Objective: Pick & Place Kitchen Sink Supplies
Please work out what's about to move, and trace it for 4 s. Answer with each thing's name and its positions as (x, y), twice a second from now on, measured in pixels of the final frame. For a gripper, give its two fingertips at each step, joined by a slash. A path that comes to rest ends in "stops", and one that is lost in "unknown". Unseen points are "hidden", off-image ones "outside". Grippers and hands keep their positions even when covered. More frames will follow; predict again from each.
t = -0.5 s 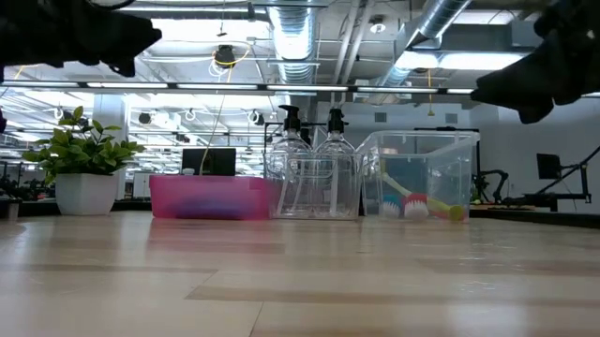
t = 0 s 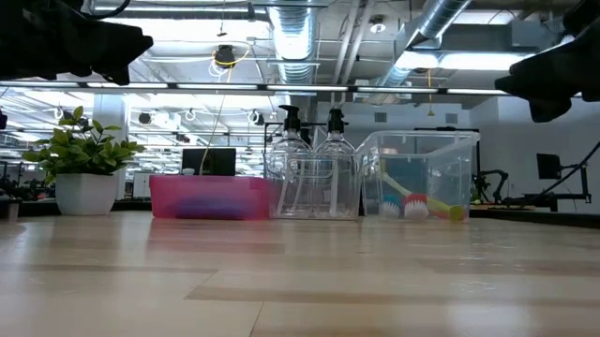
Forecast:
robot's left gripper: (152, 43)/(142, 36) (156, 49)/(146, 41) (156, 43)/(146, 34) (156, 40)/(146, 32) (155, 39)/(146, 31) outside outside (145, 5)/outside (156, 26)/(147, 17)
robot's right gripper: (513, 71)/(499, 81) (531, 92)/(513, 104) outside/(545, 9) (525, 48)/(498, 63) (520, 71)/(496, 84) (520, 72)/(496, 87) (519, 79)/(496, 94) stops

